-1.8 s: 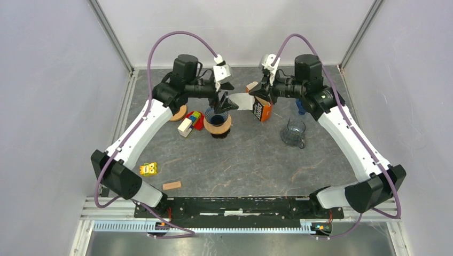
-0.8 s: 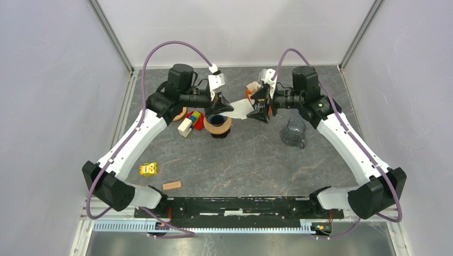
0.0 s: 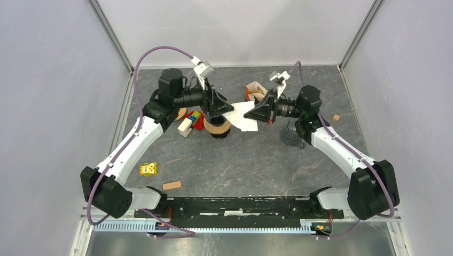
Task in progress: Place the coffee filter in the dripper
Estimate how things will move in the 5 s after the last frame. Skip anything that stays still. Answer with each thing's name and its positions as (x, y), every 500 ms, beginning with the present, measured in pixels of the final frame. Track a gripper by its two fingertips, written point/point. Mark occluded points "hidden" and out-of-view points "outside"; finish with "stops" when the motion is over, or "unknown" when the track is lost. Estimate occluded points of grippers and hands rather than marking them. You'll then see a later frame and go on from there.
white paper coffee filter: (242, 117) (247, 106) (247, 106) (247, 106) (244, 107) (242, 107) (239, 108) (240, 108) (241, 110) stops
robot's left gripper: (227, 100)/(233, 107) (229, 99)/(233, 105) (239, 104)/(242, 108) (243, 104)/(243, 104) (235, 100)/(235, 100) (236, 107)/(236, 107) stops
robot's right gripper: (244, 115)/(244, 115) (251, 104)/(251, 104) (251, 104)/(251, 104) (250, 106)/(250, 105) (253, 96)/(262, 81) (240, 126)/(245, 107) (242, 122)/(245, 113) stops

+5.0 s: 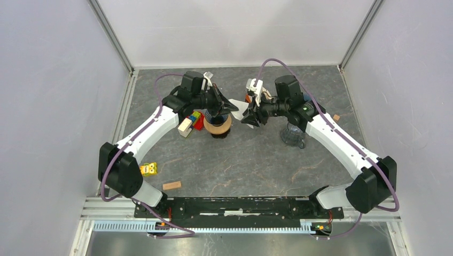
white paper coffee filter: (241, 112) (242, 112) (242, 113) (243, 113) (243, 113) (243, 113) (243, 112) (244, 113) (244, 112) (245, 118) (253, 149)
robot's left gripper: (238, 109)/(238, 109) (238, 110)/(238, 110) (239, 110)/(239, 110) (239, 110)/(239, 110) (240, 109)/(240, 109) (240, 109)/(240, 109) (241, 110)/(241, 110) (240, 109)/(240, 109) (240, 109)/(242, 107) (239, 109)/(244, 103) (241, 108)/(247, 103)
robot's right gripper: (241, 120)/(243, 115) (241, 121)/(242, 115) (241, 119)/(242, 114) (241, 119)/(242, 114) (241, 120)/(242, 116) (242, 120)/(243, 117) (243, 117)/(243, 117) (245, 117)/(245, 117) (246, 116)/(246, 116) (246, 112)/(246, 112) (248, 108)/(248, 108)

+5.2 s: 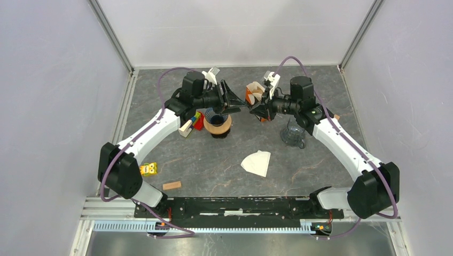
white paper coffee filter: (257, 163) (256, 164) (255, 164) (253, 160) (253, 153) (247, 138) (242, 128) (240, 132) (234, 143) (238, 135) (240, 129)
robot's left gripper: (241, 109)/(246, 105) (227, 100)/(235, 98) (211, 91)/(219, 89) (212, 94)/(219, 91) (211, 95)/(219, 93) (229, 113)/(236, 118) (235, 125)/(240, 131) (236, 129)/(236, 129) (224, 143)/(224, 143) (227, 139)/(227, 139) (230, 101)/(239, 116)
robot's right gripper: (250, 111)/(250, 111) (258, 158)/(260, 142) (259, 165)/(258, 149) (257, 160)/(257, 153) (256, 150)/(256, 148) (248, 127)/(248, 125) (246, 127)/(246, 125) (245, 135)/(247, 120) (246, 148)/(245, 127) (243, 147)/(243, 147) (252, 119)/(252, 119)

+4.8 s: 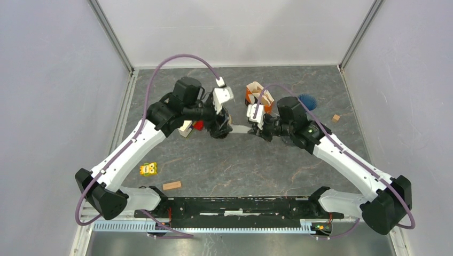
white paper coffee filter: (240, 129) (240, 128) (241, 127) (239, 109) hidden hidden hidden (237, 103) (241, 103) (244, 105) (244, 127)
robot's left gripper: (226, 113)/(232, 129) (232, 106)/(235, 125) (237, 124)/(236, 133) (232, 110)/(232, 110) (220, 101)/(220, 101) (226, 103)/(226, 103) (230, 105)/(230, 105) (234, 109)/(234, 109) (232, 106)/(236, 118) (222, 98)/(232, 119) (231, 106)/(237, 128)
robot's right gripper: (248, 131)/(248, 131) (251, 117)/(251, 117) (248, 127)/(248, 127) (249, 119)/(253, 105) (244, 104)/(252, 96) (243, 100)/(245, 98) (240, 100)/(242, 100) (239, 101)/(240, 102) (240, 106)/(240, 106) (249, 103)/(249, 103) (247, 122)/(247, 122)

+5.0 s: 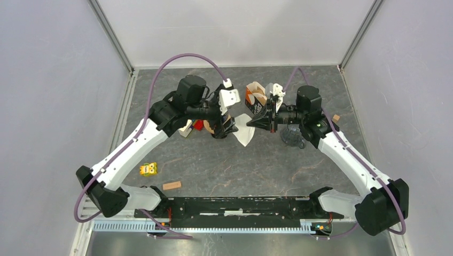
white paper coffee filter: (243, 129) (241, 132) (238, 128) (238, 132) (239, 134) (239, 135) (239, 135) (238, 136) stops
robot's left gripper: (233, 108)/(238, 129) (239, 127)/(240, 131) (235, 126)/(235, 126) (236, 131)/(236, 131) (237, 134)/(237, 134) (237, 134)/(237, 134) (237, 134)/(237, 134) (236, 135)/(236, 135) (236, 136)/(236, 136) stops
robot's right gripper: (247, 123)/(247, 123) (245, 127)/(245, 127) (246, 133)/(246, 120) (252, 129)/(252, 121) (252, 131)/(251, 125) (249, 133)/(248, 128) (252, 135)/(251, 129) (251, 134)/(250, 127) (248, 133)/(247, 128) stops

